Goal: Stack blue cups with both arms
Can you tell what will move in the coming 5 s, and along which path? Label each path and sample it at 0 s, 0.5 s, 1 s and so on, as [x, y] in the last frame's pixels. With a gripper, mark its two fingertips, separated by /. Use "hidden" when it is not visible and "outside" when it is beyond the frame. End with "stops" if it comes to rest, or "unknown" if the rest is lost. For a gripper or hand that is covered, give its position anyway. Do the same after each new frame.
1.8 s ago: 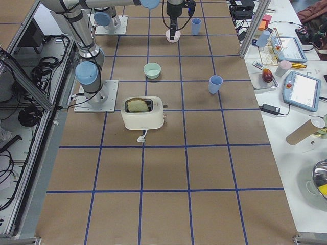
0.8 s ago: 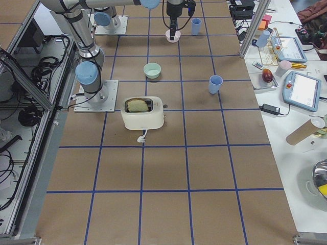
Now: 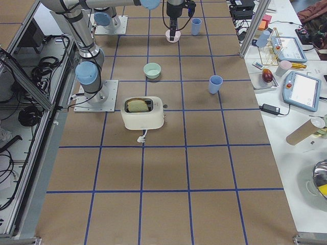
blue cup: [196, 27] [196, 27] [196, 27] [196, 27] [196, 27] hidden hidden [195, 28] [183, 41] [181, 45] [180, 48]
robot's left gripper: outside outside outside [195, 3]/[197, 10] [203, 16]/[204, 23] [198, 22]/[199, 28] [197, 26]/[197, 27] [196, 28]/[196, 28] [185, 42]/[185, 42] [180, 47]/[181, 48] [181, 49]/[181, 49]
robot's right gripper: [173, 30]/[172, 41] [173, 30]/[172, 41] [173, 31]/[172, 41] [175, 35]/[175, 45] [184, 48]/[183, 59] [202, 61]/[203, 73] [220, 65]/[222, 77] [221, 75]/[224, 86] [219, 79]/[221, 91] [217, 83]/[219, 93] [216, 87]/[217, 92]

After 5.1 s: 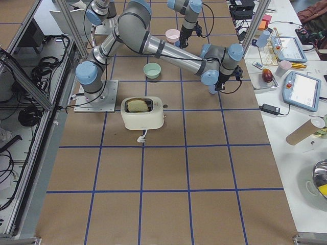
blue cup: [215, 84] [213, 84] [212, 77] [209, 68] [201, 51] [193, 34] [188, 32] [182, 29] [179, 28] [183, 31] [183, 36]
robot's left gripper: [181, 48]/[181, 49] [184, 25]/[186, 31] outside outside outside outside outside stops
robot's right gripper: [216, 87]/[217, 91] [215, 88]/[215, 89] [215, 87]/[215, 87] [211, 72]/[211, 72] [203, 53]/[203, 54] [194, 37]/[194, 37] [188, 30]/[188, 30] [183, 30]/[183, 30] [180, 30]/[180, 30] [184, 33]/[184, 34] [183, 37]/[183, 38]

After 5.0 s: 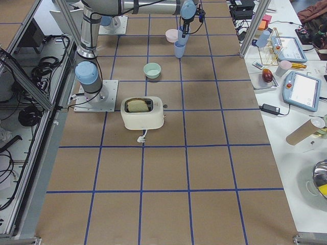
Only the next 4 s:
blue cup: [183, 36] [182, 37] [181, 38] [181, 40] [180, 42] stops
robot's right gripper: [183, 37]/[183, 38] [183, 38]/[183, 39] [181, 40]/[181, 40] [182, 38]/[182, 41] [186, 32]/[186, 40] [189, 32]/[189, 42] [183, 30]/[182, 40] [181, 32]/[181, 42] [180, 34]/[180, 44]

